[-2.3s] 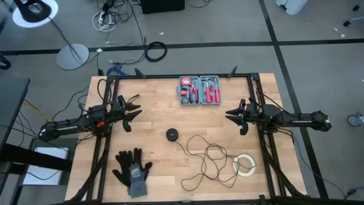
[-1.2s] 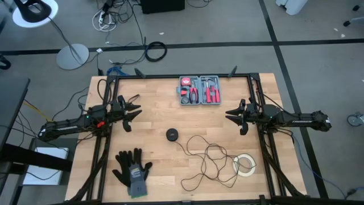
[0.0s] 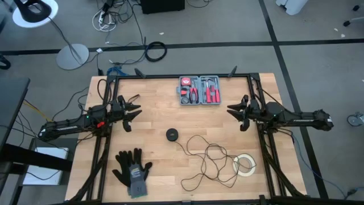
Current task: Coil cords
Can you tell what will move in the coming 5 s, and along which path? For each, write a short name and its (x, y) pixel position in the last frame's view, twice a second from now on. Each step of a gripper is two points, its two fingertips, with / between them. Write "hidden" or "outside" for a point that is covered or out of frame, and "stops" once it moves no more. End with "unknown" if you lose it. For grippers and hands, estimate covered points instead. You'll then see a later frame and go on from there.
black round puck: (172, 135) (172, 135) (172, 135) (172, 135) (172, 135) (174, 129) (179, 127) (182, 127) stops
robot's left gripper: (141, 106)/(142, 111) (141, 106)/(142, 111) (141, 106)/(142, 111) (141, 106)/(142, 111) (141, 106)/(142, 111) (141, 106)/(142, 111) (140, 105)/(141, 109) (142, 105)/(142, 109) (158, 106)/(159, 110) (176, 115)/(176, 120) (178, 116)/(178, 121)
robot's right gripper: (227, 109)/(227, 106) (210, 110)/(212, 105) (186, 120)/(189, 116) (175, 130)/(177, 126) (171, 134)/(172, 132) (173, 128)/(173, 128) (181, 127)/(181, 127) stops

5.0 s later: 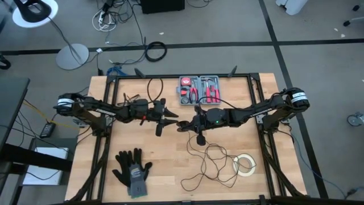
black round puck: (183, 125) (183, 122) (183, 122) (182, 122) (183, 123) (183, 123) (182, 121) (177, 118) (167, 119) (161, 121) (164, 119)
robot's left gripper: (178, 116)/(178, 121) (178, 117)/(178, 121) (178, 117)/(178, 121) (179, 117)/(179, 121) (180, 118)/(179, 122) (180, 121)/(180, 121) (180, 119)/(180, 119) (172, 113)/(172, 113) (162, 117)/(162, 117) (156, 119)/(156, 119) (159, 117)/(159, 117)
robot's right gripper: (183, 127)/(183, 127) (182, 124)/(182, 124) (182, 124)/(182, 124) (181, 124)/(181, 124) (181, 124)/(181, 124) (181, 125)/(181, 125) (181, 123)/(181, 120) (194, 122)/(194, 121) (198, 130)/(198, 130) (196, 123)/(196, 123) (182, 124)/(183, 122)

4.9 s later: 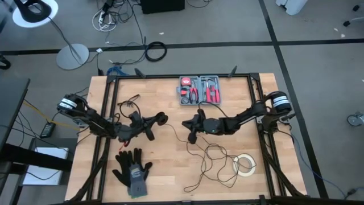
black round puck: (163, 120) (169, 119) (172, 118) (173, 119) (173, 120) (173, 120) (173, 120) (173, 120) stops
robot's left gripper: (158, 117)/(158, 117) (166, 115)/(166, 115) (168, 114)/(168, 115) (168, 116)/(168, 116) (168, 116)/(168, 116) (168, 116)/(168, 116) (168, 117)/(168, 117) (168, 117)/(168, 117) (167, 115)/(167, 115) stops
robot's right gripper: (182, 123)/(182, 122) (183, 125)/(185, 121) (180, 129)/(182, 126) (176, 131)/(177, 127) (176, 128)/(177, 126) (177, 127)/(177, 127) (183, 117)/(183, 117) (176, 112)/(176, 112) (166, 124)/(166, 124) (176, 129)/(176, 128) (189, 132)/(189, 131)

